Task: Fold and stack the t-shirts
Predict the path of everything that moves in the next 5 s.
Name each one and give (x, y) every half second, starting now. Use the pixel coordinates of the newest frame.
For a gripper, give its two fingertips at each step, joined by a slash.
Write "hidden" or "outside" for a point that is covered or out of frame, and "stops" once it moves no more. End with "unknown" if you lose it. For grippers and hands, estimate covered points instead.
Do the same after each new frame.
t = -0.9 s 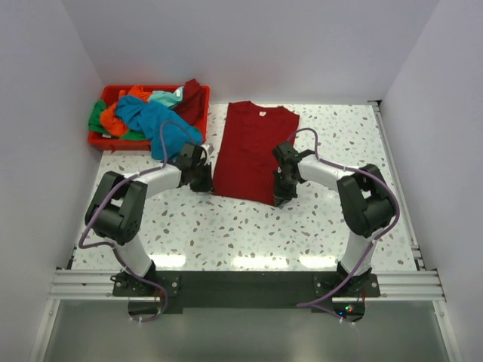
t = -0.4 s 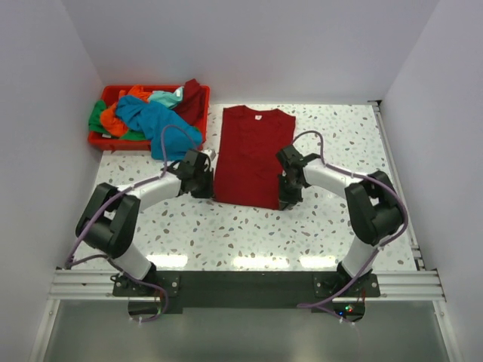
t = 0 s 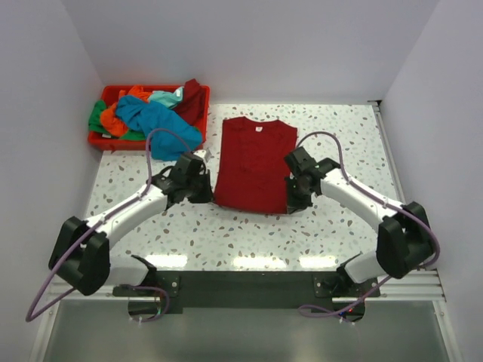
dark red t-shirt: (256, 165) (256, 166) (256, 165) (257, 164) (258, 160) (259, 156) (257, 148) stops
robot's left gripper: (213, 199)/(213, 199) (213, 188)/(213, 188) (217, 168)/(217, 168) (222, 149)/(222, 149) (227, 139)/(227, 139) (227, 136)/(227, 136) (220, 124)/(234, 119) (215, 136)/(230, 134) (217, 150)/(227, 149) (222, 155)/(226, 155) (222, 155)/(229, 154)
robot's right gripper: (288, 212)/(288, 212) (292, 201)/(293, 201) (294, 176)/(295, 176) (295, 153)/(295, 153) (295, 141)/(295, 141) (293, 137)/(293, 137) (279, 120)/(296, 126) (280, 138)/(300, 145) (281, 149)/(299, 156) (280, 148)/(296, 154) (283, 153)/(284, 153)

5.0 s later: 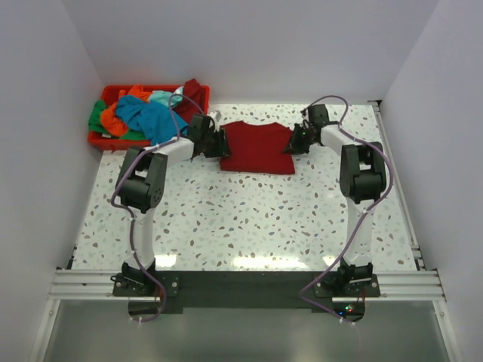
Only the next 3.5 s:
dark red t-shirt: (257, 148) (281, 143) (313, 140) (336, 136) (346, 135) stops
robot's left gripper: (222, 155)/(231, 154) (217, 147)/(231, 146) (212, 153)/(227, 152) (206, 168)/(222, 166) (209, 170)/(225, 169) (208, 160)/(225, 160) (193, 165)/(212, 165) (164, 176)/(187, 173)
robot's right gripper: (284, 153)/(284, 153) (311, 141)/(311, 141) (345, 137)/(346, 137) (367, 132)/(367, 132) (368, 130)/(386, 127) (356, 134)/(375, 134) (314, 135)/(338, 138) (287, 172)/(313, 170)

